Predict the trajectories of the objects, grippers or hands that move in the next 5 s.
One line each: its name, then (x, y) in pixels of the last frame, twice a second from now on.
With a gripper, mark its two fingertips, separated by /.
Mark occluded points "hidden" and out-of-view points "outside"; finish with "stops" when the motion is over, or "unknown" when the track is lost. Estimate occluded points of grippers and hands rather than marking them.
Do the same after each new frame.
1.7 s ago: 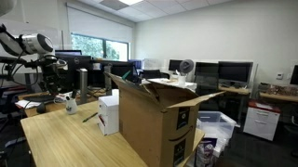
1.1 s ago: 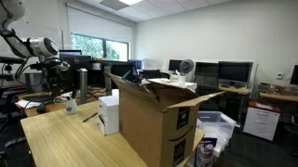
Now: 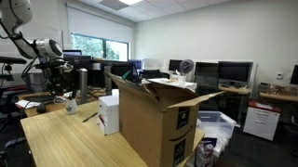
gripper: (63, 96)/(59, 97) (62, 95)/(58, 96) (64, 95)/(60, 96) (65, 94)/(62, 95) (65, 94)/(62, 95) (65, 92)/(61, 93) (65, 92)/(61, 93) (66, 91)/(62, 92) (68, 92)/(64, 93) (67, 93)/(63, 95) (67, 94)/(63, 95)

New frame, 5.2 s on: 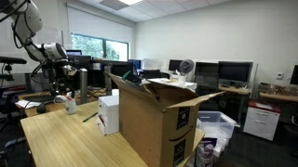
red marker: (70, 103) (69, 102) (68, 103) (68, 101) (68, 100) (68, 98) (68, 97) (67, 97) (66, 97) (62, 105) (55, 116)
gripper: (66, 94)/(62, 95) (66, 94)/(62, 95) (65, 93)/(61, 94) (65, 93)/(61, 94) (66, 92)/(62, 93) (66, 92)/(63, 93) (66, 91)/(62, 92) (63, 92)/(60, 93) (63, 92)/(60, 93) (67, 91)/(59, 93) (72, 87)/(58, 91)

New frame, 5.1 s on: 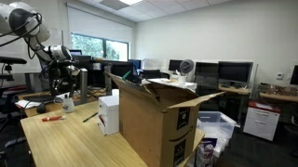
red marker: (54, 119) (50, 124) (45, 130) (36, 140) (27, 151) hidden hidden hidden hidden hidden hidden
gripper: (73, 89)/(60, 93) (79, 95)/(68, 97) (84, 100)/(74, 100) (83, 106)/(76, 104) (79, 114)/(76, 110) (75, 118)/(72, 113) (78, 118)/(69, 114) (82, 119)/(72, 116) (89, 121)/(80, 118) (89, 122)/(82, 120) (87, 122)/(85, 121)

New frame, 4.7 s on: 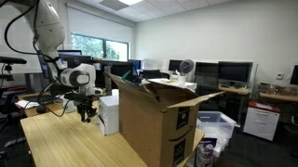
green pen: (90, 117) (90, 118) (85, 119) (80, 121) (75, 123) (74, 124) (74, 124) (74, 124) (73, 123) (72, 121) (71, 120)
gripper: (88, 122)/(83, 120) (86, 122)/(84, 122) (80, 123)/(78, 122) (72, 124)/(70, 123) (69, 125)/(64, 124) (73, 120)/(63, 118) (77, 117)/(66, 115) (83, 117)/(73, 114) (85, 119)/(78, 117) (85, 119)/(83, 118) (83, 116)/(82, 116)

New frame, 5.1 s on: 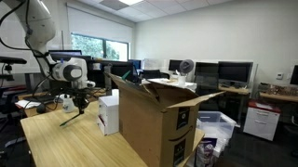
green pen: (71, 119) (69, 108) (67, 98) (65, 86) (59, 84) (60, 82) (68, 86) (73, 91) (71, 85) (71, 83) (75, 84)
gripper: (82, 114)/(81, 113) (80, 101)/(79, 101) (77, 91)/(76, 90) (73, 76)/(72, 76) (67, 74)/(66, 74) (67, 71)/(67, 71) (73, 76)/(72, 76) (79, 82)/(79, 82) (77, 76)/(76, 76) (77, 75)/(77, 74) (81, 75)/(81, 74)

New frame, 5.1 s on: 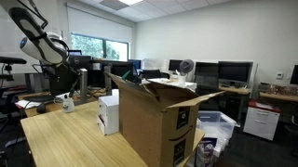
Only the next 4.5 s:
green pen: (75, 84) (74, 84) (73, 85) (73, 87) (75, 88) (76, 89) (77, 89) (78, 90) (75, 91) (71, 92)
gripper: (81, 75)/(81, 74) (81, 75)/(80, 75) (80, 76)/(79, 76) (78, 78)/(77, 77) (78, 78)/(78, 78) (83, 78)/(83, 78) (84, 78)/(84, 78) (86, 80)/(85, 80) (83, 82)/(82, 81) (78, 83)/(77, 82)

